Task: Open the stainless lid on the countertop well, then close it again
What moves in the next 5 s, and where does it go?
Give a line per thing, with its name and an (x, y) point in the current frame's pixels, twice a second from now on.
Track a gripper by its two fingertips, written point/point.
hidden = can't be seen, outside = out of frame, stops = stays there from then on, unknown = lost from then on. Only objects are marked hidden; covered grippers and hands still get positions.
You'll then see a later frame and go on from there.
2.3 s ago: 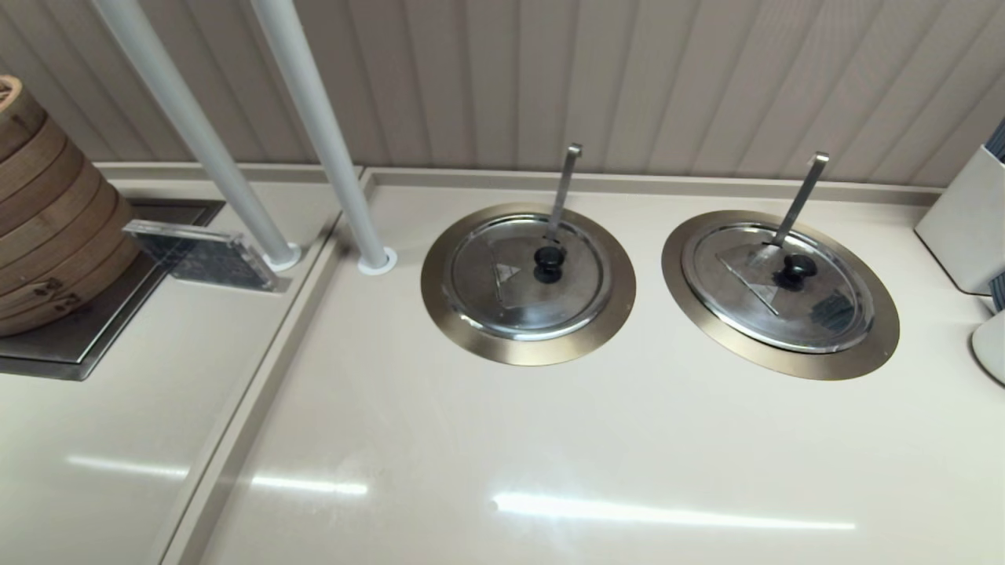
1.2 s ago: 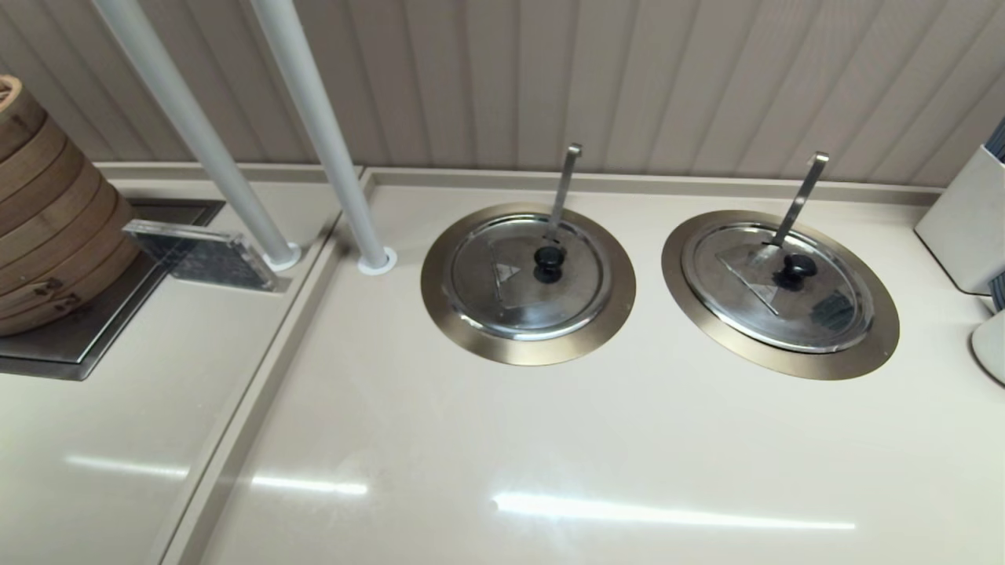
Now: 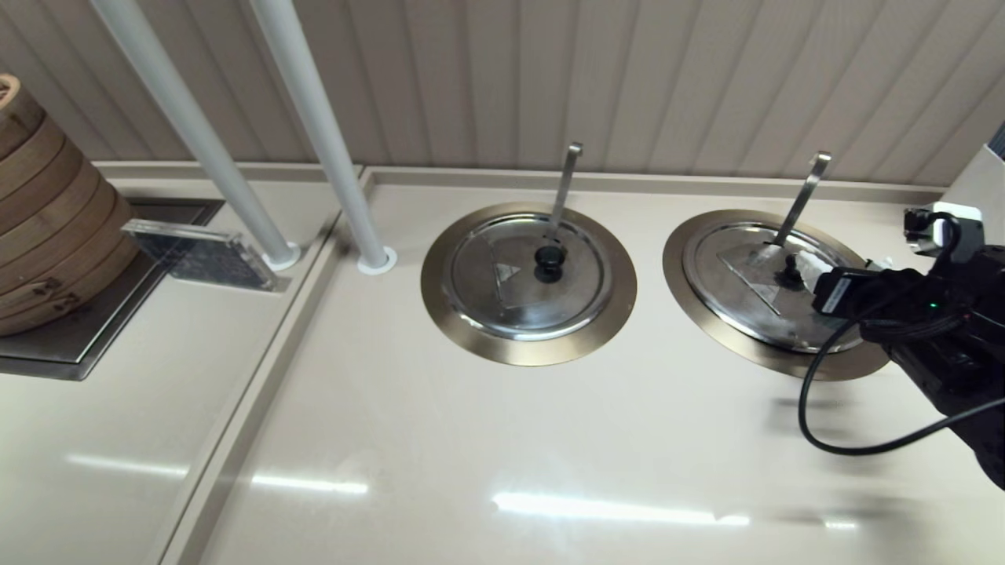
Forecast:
robot's right gripper: (801, 261)/(866, 268) (793, 239)/(854, 247) (759, 257)/(816, 263) (752, 258)/(808, 264) (751, 258)/(807, 264) (757, 248)/(814, 254) (762, 240)/(819, 246) (776, 263)/(829, 267) (775, 275)/(825, 277) (770, 273)/(820, 276) (763, 264)/(813, 267)

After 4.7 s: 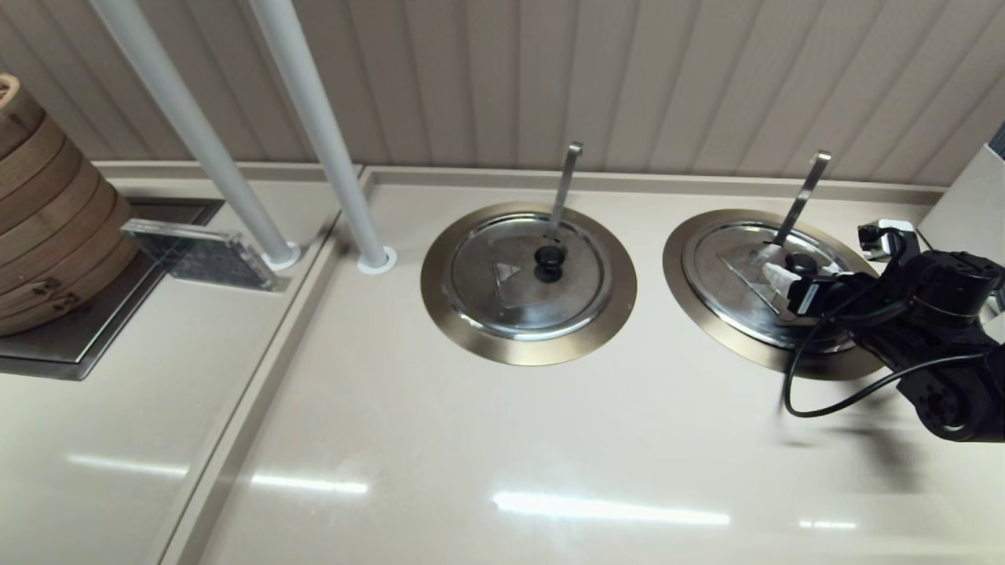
hinged stainless lid with black knob: (784, 279) (782, 272) (780, 265) (774, 260) (761, 257) (742, 267) (727, 281) stops
robot's right gripper: (769, 270)/(818, 273) (764, 261)/(814, 263) (763, 254)/(814, 255) (746, 247)/(800, 248) (722, 269)/(776, 269) (713, 278)/(767, 280) (728, 288)/(786, 292) (832, 223)/(901, 235) (815, 212)/(880, 214) (815, 213)/(877, 220) (777, 217)/(830, 226)

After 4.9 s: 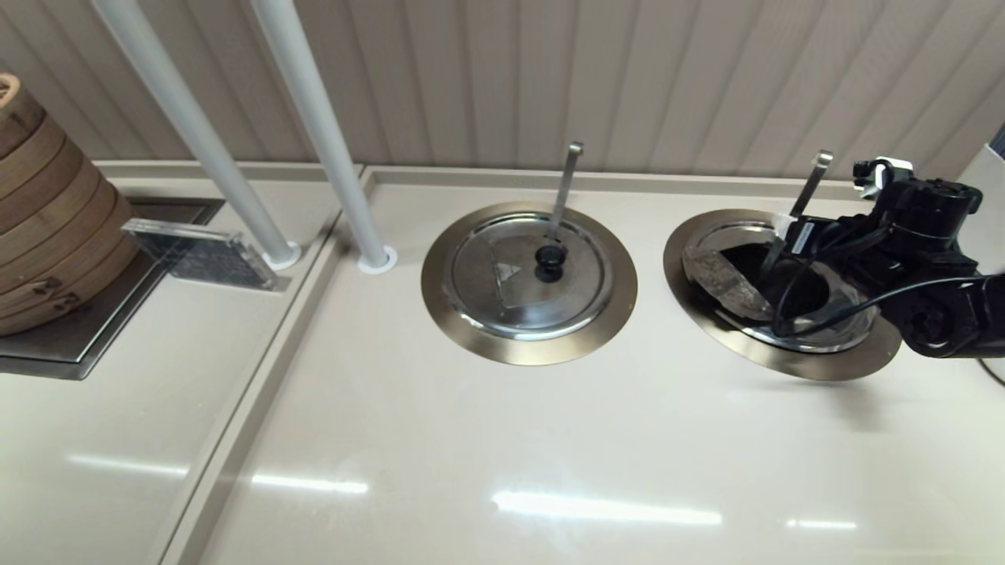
robot's right gripper: (780, 220)/(834, 228) (765, 220)/(815, 229) (781, 224)/(797, 227) (788, 220)/(789, 220) (819, 172)/(820, 172) (824, 171)/(826, 171) (810, 195)/(838, 200) (810, 207)/(865, 220) (778, 207)/(827, 219) (763, 211)/(799, 219) (785, 195)/(787, 195)

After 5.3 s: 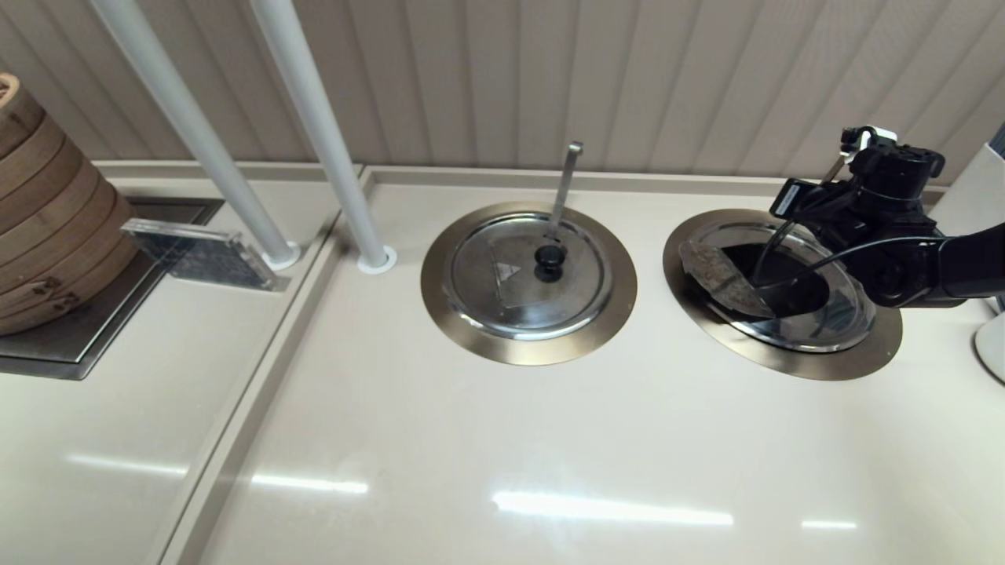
long-handled steel ladle: (802, 213) (815, 209) (827, 204) (838, 207) (844, 223) (850, 209) (844, 207) (834, 205) (838, 208) (820, 204) (831, 219)
robot's right gripper: (793, 190)/(796, 190) (825, 181)/(827, 182) (853, 148)/(857, 149) (805, 166)/(808, 166) (822, 186)/(825, 185) (815, 164)/(818, 165) (845, 171)/(848, 171) (814, 171)/(817, 172) (838, 171)/(841, 171) (802, 182)/(805, 182) (820, 191)/(823, 191)

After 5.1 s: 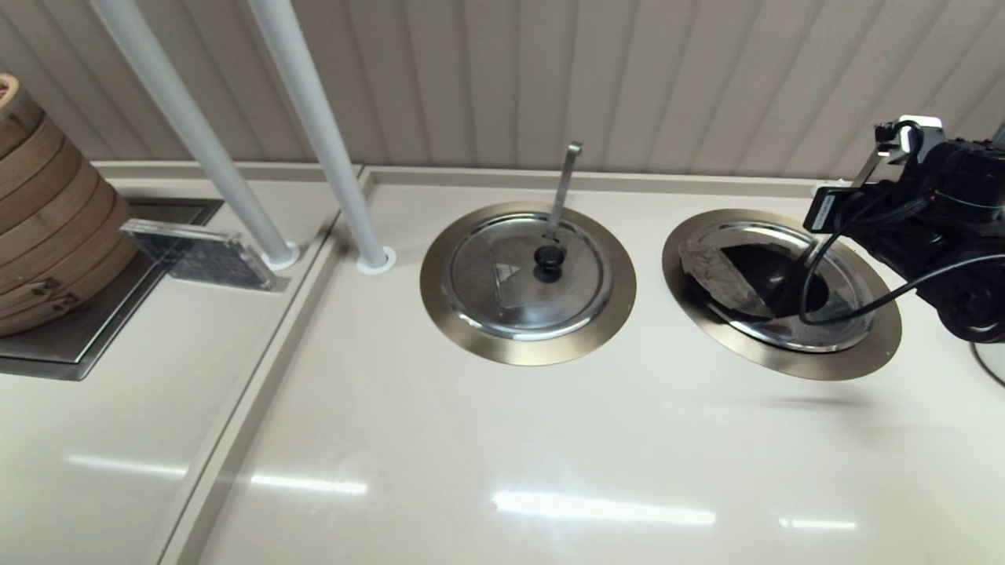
hinged stainless lid with black knob: (724, 278) (724, 278) (724, 278) (724, 278) (724, 278) (724, 278) (723, 276) (736, 271) (762, 268) (782, 280) (784, 281)
long-handled steel ladle: (834, 223) (816, 218) (811, 221) (807, 225) stops
robot's right gripper: (818, 192)/(821, 192) (789, 202)/(818, 204) (797, 185)/(858, 187) (797, 176)/(874, 176) (782, 239)/(865, 214) (725, 326)/(796, 277) (694, 315)/(765, 273) (697, 283)/(773, 248) (731, 258)/(815, 225) (785, 227)/(878, 198) (784, 229)/(874, 211)

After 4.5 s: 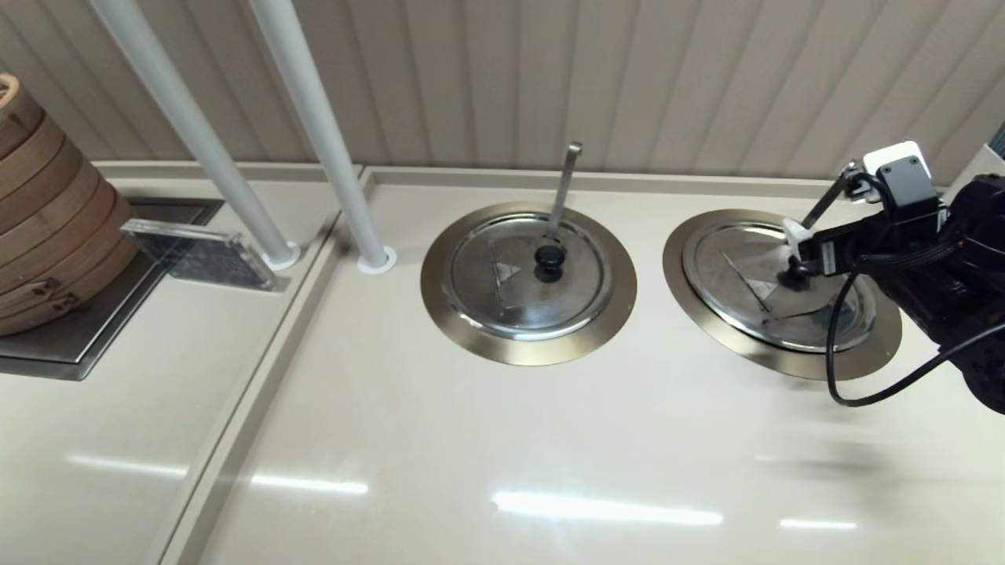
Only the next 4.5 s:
robot's right gripper: (787, 225)/(881, 196) (783, 229)/(873, 213) (834, 235)/(880, 228) outside outside outside outside outside stops

